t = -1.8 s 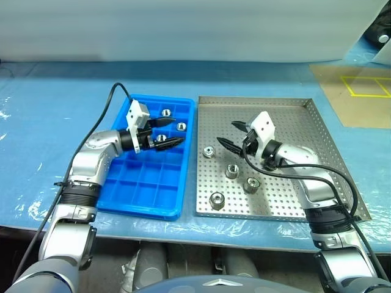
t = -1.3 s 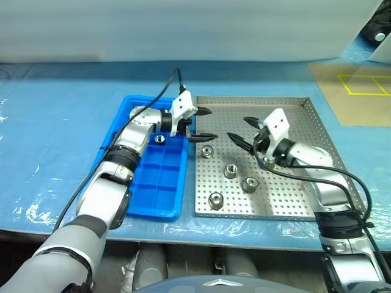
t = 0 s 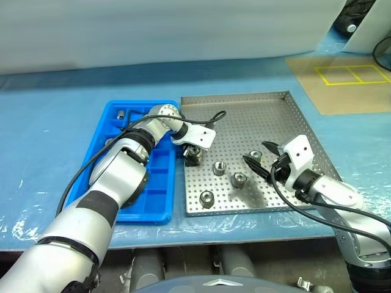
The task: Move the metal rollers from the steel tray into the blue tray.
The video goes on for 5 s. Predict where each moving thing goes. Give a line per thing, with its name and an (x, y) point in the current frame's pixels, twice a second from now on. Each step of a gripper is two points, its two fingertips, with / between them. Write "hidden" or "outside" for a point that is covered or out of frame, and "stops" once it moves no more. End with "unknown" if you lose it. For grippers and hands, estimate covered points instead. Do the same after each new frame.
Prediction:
metal roller: (194, 153) (192, 152) (193, 141) (166, 140) (134, 156) (124, 162) (126, 160) hidden (103, 174) (99, 176) (98, 178)
metal roller: (219, 168) (218, 168) (221, 169) (229, 171) (240, 174) (245, 175) (244, 175) (240, 174) (229, 170) (219, 168) (219, 167)
metal roller: (239, 180) (237, 179) (241, 180) (249, 184) (259, 190) (262, 192) (263, 192) (259, 189) (248, 183) (239, 179) (239, 179)
metal roller: (207, 199) (205, 199) (209, 199) (215, 200) (223, 203) (226, 204) (226, 204) (223, 202) (214, 200) (208, 198) (207, 198)
metal roller: (255, 157) (253, 156) (257, 158) (266, 162) hidden hidden hidden (275, 166) (265, 161) (255, 156) (254, 156)
metal roller: hidden hidden hidden hidden (334, 202) (333, 202) (333, 201) (325, 197) hidden hidden hidden
left gripper: (206, 150)/(197, 164) (201, 151)/(197, 162) (203, 137)/(200, 149) (177, 133)/(174, 147) (144, 147)/(143, 161) (132, 152)/(136, 166) (137, 147)/(143, 164) (174, 131)/(180, 152) (222, 132)/(222, 154) (236, 148)/(231, 169) (230, 153)/(227, 171)
right gripper: (261, 142)/(243, 155) (262, 140)/(242, 154) (254, 133)/(235, 148) (224, 124)/(211, 142) (184, 127)/(178, 150) (172, 133)/(170, 157) (178, 133)/(176, 156) (214, 124)/(206, 145) (257, 133)/(240, 149) (274, 144)/(255, 160) (275, 145)/(256, 160)

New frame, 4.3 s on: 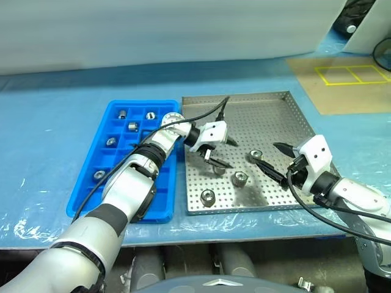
metal roller: (100, 176) (98, 177) (97, 178) (97, 179) hidden hidden (123, 163) (122, 162) hidden (99, 178) (93, 183)
metal roller: (219, 168) (219, 167) (219, 167) (215, 162) (197, 145) (165, 140) (144, 145) (145, 148) (135, 151) (123, 157) (117, 161)
metal roller: (239, 179) (239, 179) (238, 179) (238, 179) (239, 179) (250, 184) (260, 189) (259, 188) (250, 184) (240, 180) (235, 179)
metal roller: (208, 198) (207, 198) (207, 199) (207, 199) (207, 199) (215, 201) (224, 202) (223, 201) (216, 200) (208, 199) (204, 199)
metal roller: (255, 156) (254, 156) (253, 156) (253, 156) (254, 156) (267, 162) (278, 168) (277, 167) (266, 162) (255, 157) (250, 155)
metal roller: hidden hidden hidden hidden (298, 178) hidden hidden hidden (315, 190) hidden (293, 173)
left gripper: (238, 146)/(233, 168) (233, 151)/(229, 170) (227, 156)/(224, 173) (219, 156)/(217, 171) (201, 137)/(199, 153) (167, 133)/(169, 147) (149, 138)/(152, 152) (166, 137)/(169, 155) (210, 127)/(213, 146) (250, 154)/(247, 175) (247, 169)/(237, 188)
right gripper: (273, 144)/(255, 161) (274, 144)/(255, 160) (276, 145)/(256, 160) (273, 143)/(253, 158) (254, 133)/(237, 149) (224, 125)/(212, 143) (202, 123)/(194, 143) (207, 125)/(199, 145) (252, 126)/(235, 142) (279, 141)/(257, 155) (280, 161)/(258, 175)

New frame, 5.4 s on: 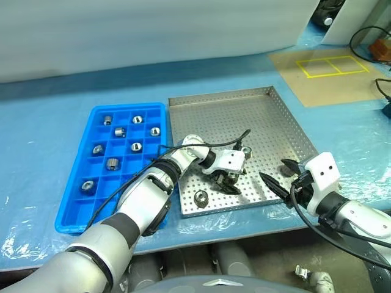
metal roller: (89, 187) (87, 189) (82, 193) hidden (120, 167) hidden hidden hidden hidden hidden hidden
metal roller: (112, 164) (111, 165) (107, 168) hidden (145, 150) (147, 148) (148, 147) (150, 147) hidden hidden (138, 150)
metal roller: (232, 178) (231, 171) (230, 154) (185, 143) (154, 143) (127, 173) (131, 180) (136, 187) (133, 189) (126, 192) (127, 191)
metal roller: (201, 198) (200, 198) (199, 199) (204, 200) (224, 202) (224, 203) (225, 203) (226, 203) (223, 202) (217, 200) (218, 200)
metal roller: (245, 153) (243, 152) (239, 152) (241, 152) hidden hidden hidden hidden (278, 168) (270, 163) (271, 164)
left gripper: (246, 173)/(241, 193) (247, 168)/(244, 183) (249, 151)/(246, 166) (204, 139)/(201, 154) (170, 134)/(171, 150) (143, 160)/(146, 179) (151, 153)/(155, 175) (159, 146)/(165, 171) (179, 147)/(181, 173) (198, 163)/(195, 190) (194, 169)/(192, 196)
right gripper: (281, 159)/(259, 172) (280, 155)/(258, 167) (274, 151)/(253, 163) (249, 133)/(232, 149) (208, 133)/(200, 153) (195, 136)/(190, 157) (197, 136)/(192, 156) (199, 135)/(193, 155) (217, 151)/(210, 171) (230, 179)/(224, 200) (221, 184)/(215, 207)

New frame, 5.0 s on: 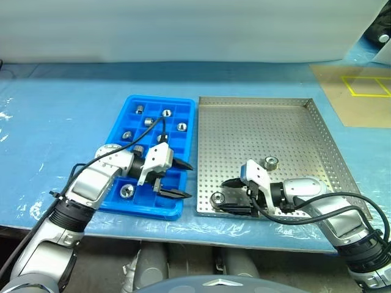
metal roller: hidden hidden hidden hidden hidden hidden hidden hidden hidden (113, 168) (123, 162)
metal roller: (138, 150) (138, 150) (138, 150) (137, 151) (138, 150) (137, 151) (137, 151) (137, 151) (137, 151) hidden (147, 147)
metal roller: (127, 191) (127, 192) (127, 192) (126, 192) (127, 191) (126, 192) (126, 192) (126, 192) (126, 192) (126, 192) (134, 187)
metal roller: (218, 200) (219, 195) (211, 195) (210, 188) (212, 189) (211, 189) (211, 189) (211, 187) (221, 180) (207, 154) (178, 151)
metal roller: hidden (318, 189) (318, 189) hidden hidden hidden (315, 187) (315, 187) hidden hidden (329, 197)
left gripper: (194, 169)/(192, 196) (191, 169)/(189, 195) (188, 168)/(188, 194) (187, 168)/(186, 194) (186, 167)/(185, 194) (186, 167)/(184, 194) (185, 168)/(184, 194) (185, 168)/(183, 195) (185, 167)/(184, 193) (176, 143)/(180, 167) (136, 143)/(143, 166)
right gripper: (221, 184)/(215, 207) (221, 186)/(217, 204) (219, 191)/(219, 195) (231, 184)/(227, 197) (227, 174)/(221, 193) (223, 175)/(219, 199) (211, 177)/(209, 204) (211, 179)/(208, 196) (220, 173)/(217, 189) (208, 148)/(204, 163) (179, 145)/(176, 161)

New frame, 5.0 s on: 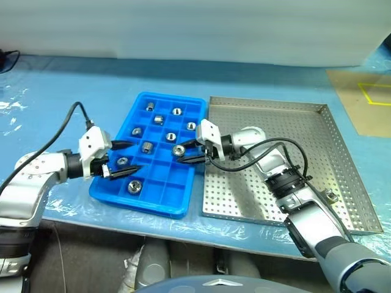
metal roller: (123, 162) (127, 160) (126, 160) (127, 160) hidden hidden hidden hidden hidden (109, 170) (122, 162)
metal roller: (134, 187) (139, 184) (137, 184) (137, 185) (131, 188) (126, 192) (121, 195) (122, 194) (120, 195) (123, 193) (134, 187)
metal roller: (178, 151) (166, 145) (170, 157) (160, 164) (155, 170) (150, 177) (144, 175) (145, 175) (145, 173) (148, 173) (158, 169)
metal roller: hidden (285, 171) (284, 170) (284, 170) (277, 167) (270, 164) (263, 160) (266, 158) (266, 155) (213, 139) (183, 156)
metal roller: (329, 197) (332, 201) (330, 200) (330, 200) (323, 194) (316, 189) (306, 184) (307, 184) (305, 183) hidden (327, 195)
left gripper: (136, 143)/(143, 166) (127, 140)/(137, 162) (133, 138)/(142, 161) (139, 142)/(148, 164) (166, 139)/(173, 161) (194, 136)/(197, 159) (206, 143)/(207, 167) (201, 146)/(202, 168) (197, 146)/(197, 168) (168, 133)/(172, 155) (144, 141)/(151, 163)
right gripper: (179, 145)/(176, 161) (167, 138)/(163, 153) (171, 150)/(168, 166) (170, 152)/(168, 169) (214, 138)/(206, 155) (258, 125)/(244, 141) (269, 146)/(254, 158) (268, 151)/(256, 161) (266, 148)/(255, 157) (209, 131)/(202, 144) (176, 150)/(175, 164)

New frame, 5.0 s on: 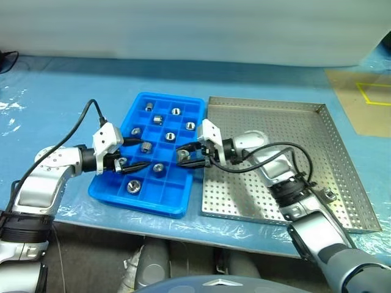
metal roller: (122, 162) (123, 162) hidden hidden (100, 176) (100, 176) (103, 174) hidden (109, 169) hidden (129, 159)
metal roller: (134, 187) (134, 186) (135, 186) (125, 192) hidden hidden hidden (115, 199) (126, 192) (138, 185) (140, 184)
metal roller: (158, 169) (159, 168) (160, 168) (149, 172) hidden (140, 175) (142, 175) (139, 176) (150, 171) (162, 168) (164, 167)
metal roller: (183, 156) (181, 149) (183, 157) (174, 158) (164, 161) hidden hidden hidden (176, 159) (188, 157) (190, 157)
metal roller: (327, 195) (328, 197) (330, 197) (315, 187) (302, 178) (304, 178) (304, 178) (274, 150) (210, 155) (184, 176) (180, 180)
left gripper: (144, 141)/(151, 163) (145, 143)/(153, 165) (156, 142)/(162, 164) (197, 140)/(200, 164) (222, 151)/(220, 176) (216, 154)/(214, 179) (214, 154)/(213, 179) (200, 148)/(200, 171) (171, 149)/(175, 173) (151, 159)/(158, 184) (150, 160)/(158, 186)
right gripper: (176, 150)/(175, 164) (173, 142)/(175, 156) (183, 133)/(180, 154) (249, 125)/(236, 142) (301, 156)/(280, 167) (309, 167)/(288, 176) (302, 171)/(289, 178) (269, 140)/(258, 148) (201, 148)/(199, 161) (172, 172)/(176, 187) (169, 178)/(173, 191)

